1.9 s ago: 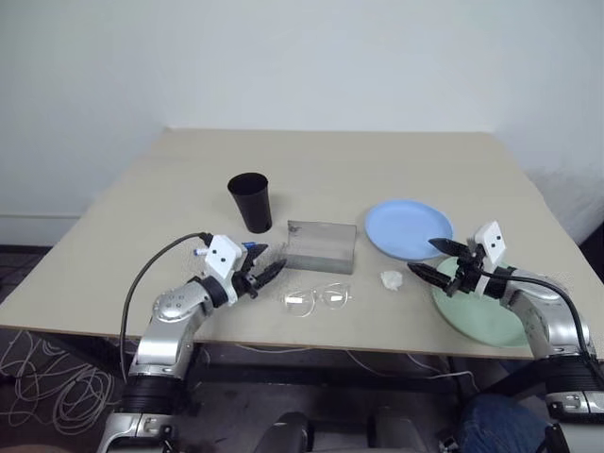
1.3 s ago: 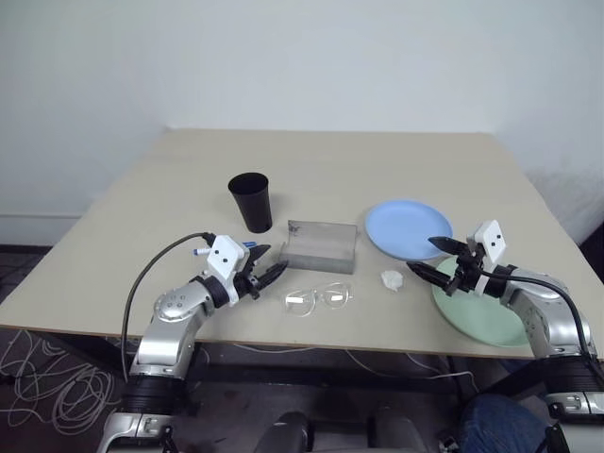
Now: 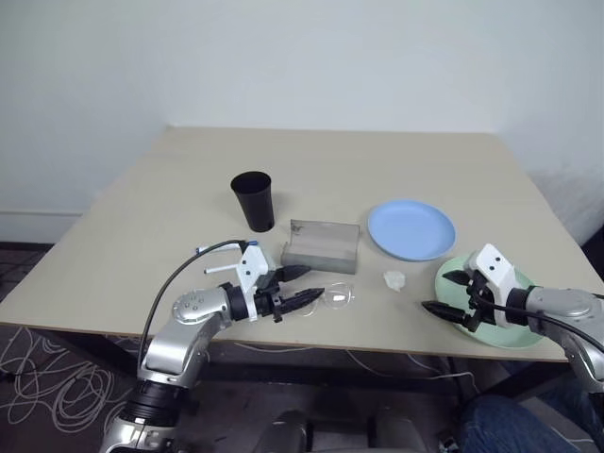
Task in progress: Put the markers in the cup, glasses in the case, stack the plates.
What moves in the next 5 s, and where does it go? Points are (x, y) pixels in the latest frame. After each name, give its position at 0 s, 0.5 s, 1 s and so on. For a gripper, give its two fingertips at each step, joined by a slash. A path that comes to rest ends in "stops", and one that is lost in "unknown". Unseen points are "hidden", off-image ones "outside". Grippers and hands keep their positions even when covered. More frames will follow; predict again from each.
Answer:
green plate: (491, 301) (491, 301) (488, 292) (497, 272) (509, 249) (443, 206) (416, 212) (410, 223) stops
crumpled white paper: (393, 279) (393, 279) (393, 279) (393, 279) (393, 279) (393, 279) (393, 279) (393, 279) (393, 279) (393, 279) (396, 244)
right gripper: (421, 303)/(442, 275) (423, 315)/(445, 290) (430, 309)/(445, 287) (451, 288)/(453, 272) (453, 260)/(458, 247) (416, 231)/(422, 220) (398, 242)/(406, 229) (388, 253)/(401, 225) (387, 264)/(397, 241) (388, 277)/(394, 264) (394, 240)/(398, 235)

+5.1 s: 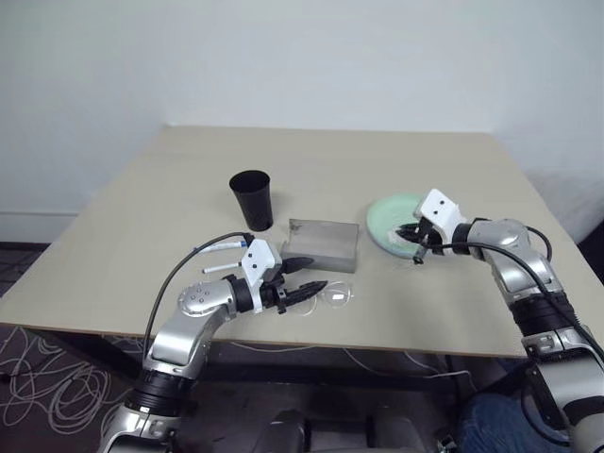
clear eyeglasses: (318, 298) (318, 298) (318, 298) (318, 298) (318, 298) (319, 296) (320, 293) (322, 289) (322, 289) (323, 288) (327, 285)
left gripper: (328, 281)/(314, 260) (327, 280)/(313, 259) (300, 283)/(294, 259) (295, 286)/(300, 262) (310, 285)/(313, 266) (314, 291)/(316, 275) (316, 291)/(318, 280) (318, 291)/(320, 285) (319, 290)/(321, 286) (320, 293)/(322, 288) (326, 288)/(327, 283)
right gripper: (395, 232)/(399, 226) (396, 234)/(414, 213) (378, 245)/(395, 216) (363, 264)/(379, 233) (352, 271)/(371, 242) (346, 274)/(368, 247) (345, 277)/(367, 251) (344, 281)/(366, 255) stops

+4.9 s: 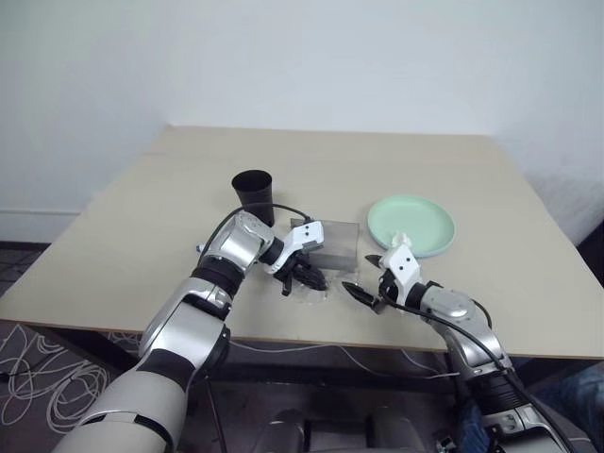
clear eyeglasses: (327, 287) (330, 270) (330, 229) (327, 236) (324, 243) (322, 245) (322, 245) (320, 248) (316, 268) stops
gray glasses case: (320, 246) (320, 246) (320, 246) (320, 246) (320, 246) (320, 246) (320, 246) (320, 246) (314, 264) stops
left gripper: (326, 290)/(327, 285) (328, 272)/(330, 269) (326, 235)/(328, 231) (318, 242)/(319, 237) (318, 243)/(318, 228) (319, 226)/(317, 210) (313, 243)/(315, 232) (312, 253)/(314, 247) (320, 273)/(324, 265) (323, 220)/(323, 215) (302, 236)/(302, 232)

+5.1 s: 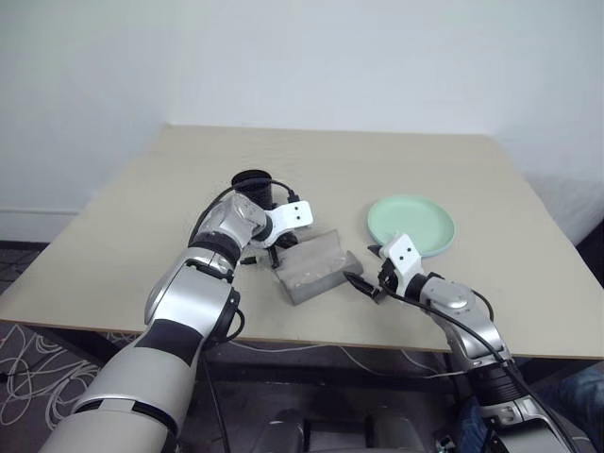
gray glasses case: (312, 267) (317, 277) stops
black-capped marker: (228, 266) hidden hidden (228, 266) (228, 266) (228, 266) (228, 266) (226, 267) (234, 243) (274, 142) (246, 136)
left gripper: (296, 243)/(297, 240) (325, 262)/(325, 259) (307, 259)/(307, 255) (269, 244)/(268, 241) (245, 262)/(245, 247) (237, 273)/(236, 251) (232, 279)/(230, 254) (228, 271)/(229, 267) (254, 250)/(255, 245) (277, 146)/(275, 142) (250, 139)/(247, 136)
right gripper: (343, 272)/(367, 247) (354, 255)/(381, 235) (356, 249)/(383, 230) (354, 245)/(380, 226) (349, 248)/(375, 228) (344, 249)/(370, 229) (338, 263)/(360, 238) (332, 266)/(350, 239) (331, 262)/(350, 235) (333, 255)/(352, 228) (330, 235)/(350, 206)

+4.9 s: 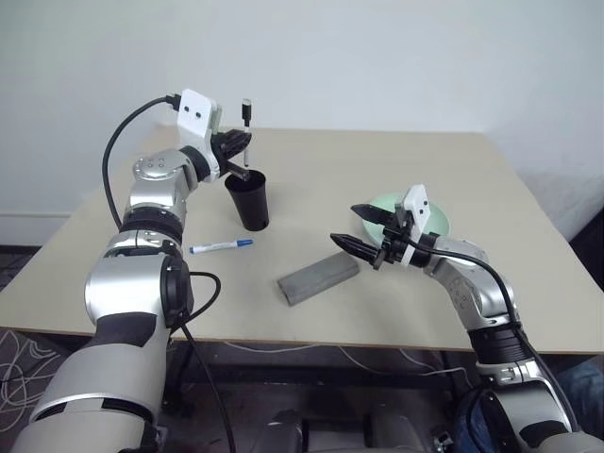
black-capped marker: (246, 133) (243, 148) hidden hidden hidden hidden hidden hidden hidden hidden hidden
blue-capped marker: (223, 246) (223, 246) (223, 246) (223, 246) (223, 246) (223, 246) (223, 246) (223, 246) (223, 246) (221, 260) (224, 307)
left gripper: (251, 137)/(248, 134) (247, 149)/(243, 146) (252, 153)/(239, 146) (250, 167)/(233, 154) (225, 227)/(216, 200) (217, 253)/(211, 224) (221, 260)/(215, 233) (220, 249)/(216, 230) (217, 235)/(214, 226) (220, 249)/(218, 244) (259, 226)/(253, 216)

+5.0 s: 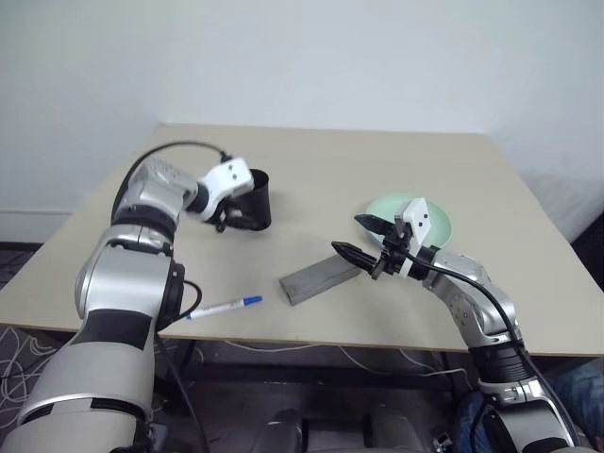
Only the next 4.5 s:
blue-capped marker: (224, 307) (219, 334) (219, 334) (219, 334) (219, 334) (219, 334) (219, 334) (219, 334) (217, 334) (223, 327)
left gripper: (259, 226)/(253, 216) (267, 249)/(257, 226) (251, 261)/(247, 233) (238, 273)/(240, 242) (227, 309)/(239, 276) (229, 339)/(246, 305) (229, 345)/(245, 310) (225, 348)/(242, 312) (227, 338)/(235, 324) (233, 331)/(237, 321)

